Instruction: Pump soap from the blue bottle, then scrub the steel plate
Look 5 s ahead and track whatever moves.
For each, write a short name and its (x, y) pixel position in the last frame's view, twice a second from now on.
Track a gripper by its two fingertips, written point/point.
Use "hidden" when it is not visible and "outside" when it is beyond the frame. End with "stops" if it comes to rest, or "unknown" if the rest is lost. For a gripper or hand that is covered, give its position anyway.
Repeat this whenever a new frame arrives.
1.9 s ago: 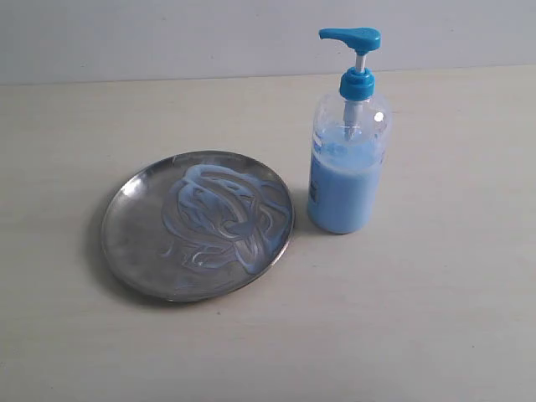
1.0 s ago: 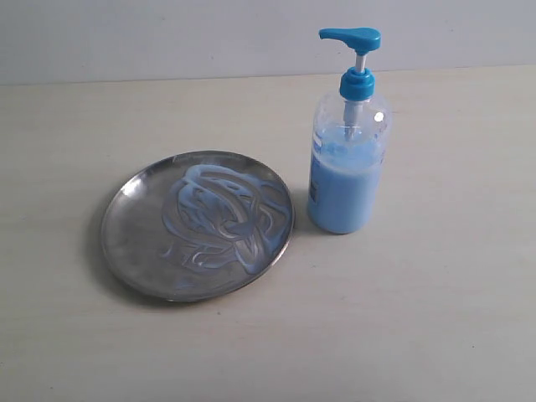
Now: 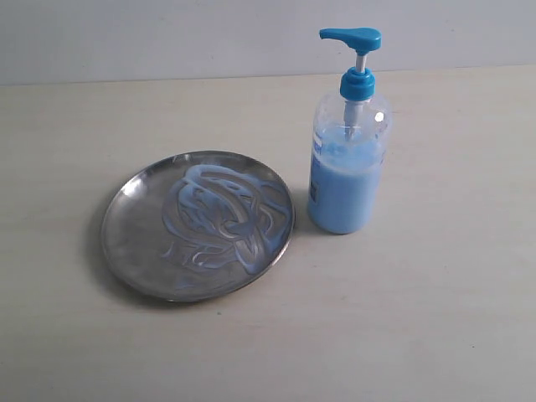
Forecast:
robot's right gripper: outside outside outside outside (429, 183)/(502, 191) (395, 204)/(467, 181) (374, 211)/(453, 177) (341, 215)/(418, 193) (338, 181)/(417, 165) (320, 184)/(394, 168) (301, 180)/(369, 160)

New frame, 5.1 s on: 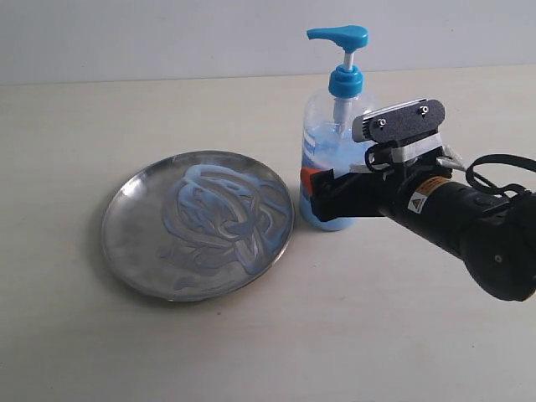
blue soap pump bottle: (338, 148) (338, 148) (338, 148) (338, 147) (335, 150) (334, 157) (334, 157) (330, 158) (321, 160) (317, 162) (309, 166)
robot's right gripper: (302, 177)/(371, 156) (303, 161)/(373, 145) (299, 160)/(360, 149) (298, 160)/(359, 149) (294, 164)/(353, 150) (297, 175)/(356, 149) (299, 178)/(357, 151) (295, 179)/(352, 149) (287, 188)/(340, 148) (292, 186)/(346, 146) (280, 194)/(331, 149)

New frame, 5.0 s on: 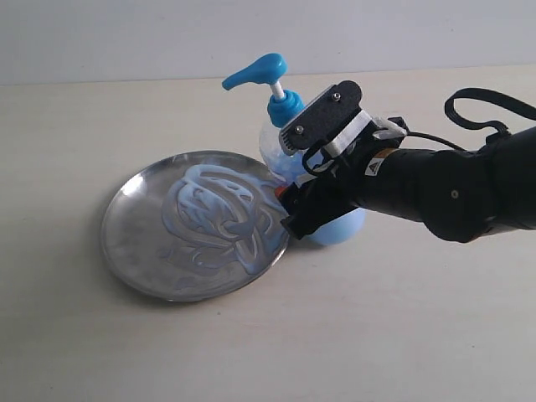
robot's left gripper: outside outside outside outside outside outside outside outside outside outside outside/(1, 83)
robot's right gripper: (280, 194)/(331, 149) (283, 186)/(337, 146) (283, 181)/(340, 146) stops

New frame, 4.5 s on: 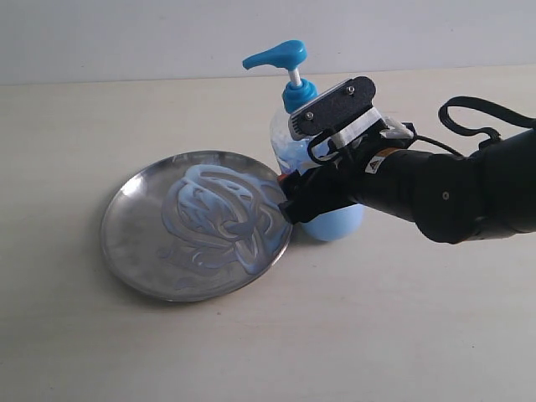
robot's left gripper: outside outside/(1, 83) (114, 2)/(114, 2) outside (294, 28)/(295, 28) (292, 24)/(293, 24) (304, 30)/(305, 30) (296, 39)/(297, 39) (297, 40)/(298, 40) (299, 46)/(299, 46) (300, 51)/(300, 51)

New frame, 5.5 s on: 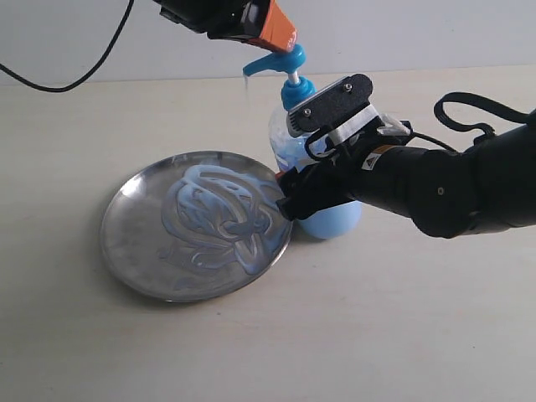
blue soap pump bottle: (312, 157) (312, 157) (313, 158) (312, 158) (311, 157) (316, 157) (327, 155) (330, 145) (326, 152) (326, 157) (325, 161)
robot's left gripper: (296, 59)/(297, 59) (296, 65)/(297, 65) (296, 65)/(297, 65) (296, 71)/(297, 71) (266, 25)/(267, 25) outside outside outside outside outside outside
robot's right gripper: (279, 179)/(335, 144) (279, 179)/(335, 144) (279, 179)/(335, 144) (279, 179)/(335, 144) (278, 177)/(334, 143) (281, 175)/(341, 149) (289, 168)/(354, 154) (292, 152)/(357, 141) (289, 165)/(353, 151) (279, 166)/(353, 150) (277, 163)/(353, 151)

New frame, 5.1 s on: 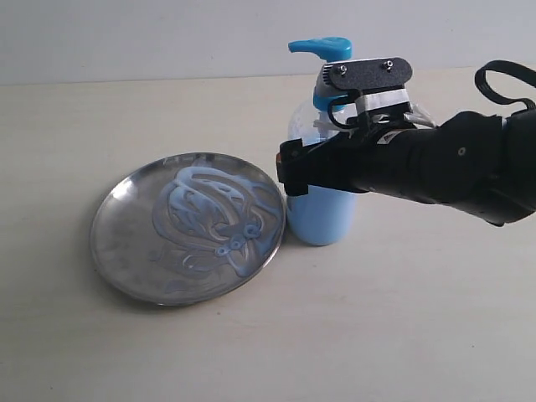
robot's left gripper: outside outside outside outside (107, 40)/(108, 40) (148, 95)/(149, 95) (197, 159)/(197, 159) (221, 206)/(222, 206) (245, 214)/(245, 214) (251, 236)/(251, 236) (254, 235)/(254, 236)
robot's right gripper: (280, 164)/(356, 152) (286, 171)/(363, 156) (297, 208)/(374, 191) (301, 199)/(358, 185) (350, 293)/(367, 280) (524, 90)/(525, 90) outside (506, 157)/(507, 156) stops

